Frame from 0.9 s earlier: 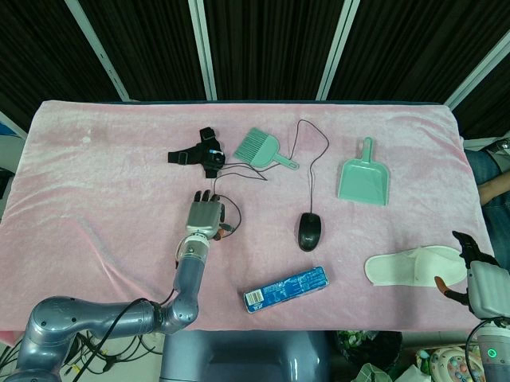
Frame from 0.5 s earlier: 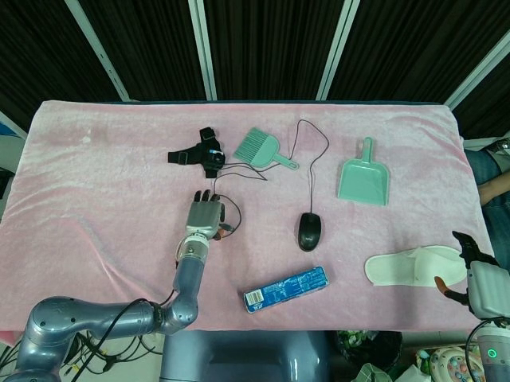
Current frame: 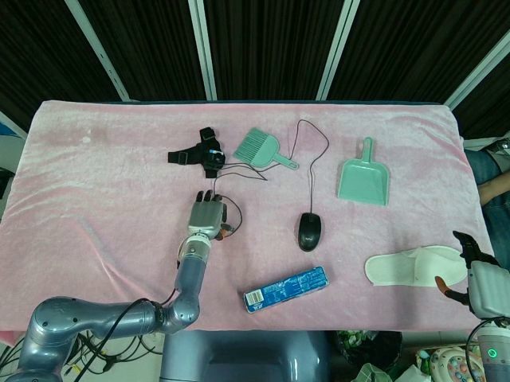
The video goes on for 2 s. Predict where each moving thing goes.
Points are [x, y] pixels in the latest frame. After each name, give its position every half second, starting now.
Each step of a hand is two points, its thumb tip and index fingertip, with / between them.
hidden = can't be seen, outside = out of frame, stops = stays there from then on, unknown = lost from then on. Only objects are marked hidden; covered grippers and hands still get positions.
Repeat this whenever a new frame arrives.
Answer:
left robot hand: [227, 231]/[225, 220] [229, 232]/[226, 221] [229, 232]/[226, 222] [229, 229]/[226, 219] [228, 220]/[235, 217]

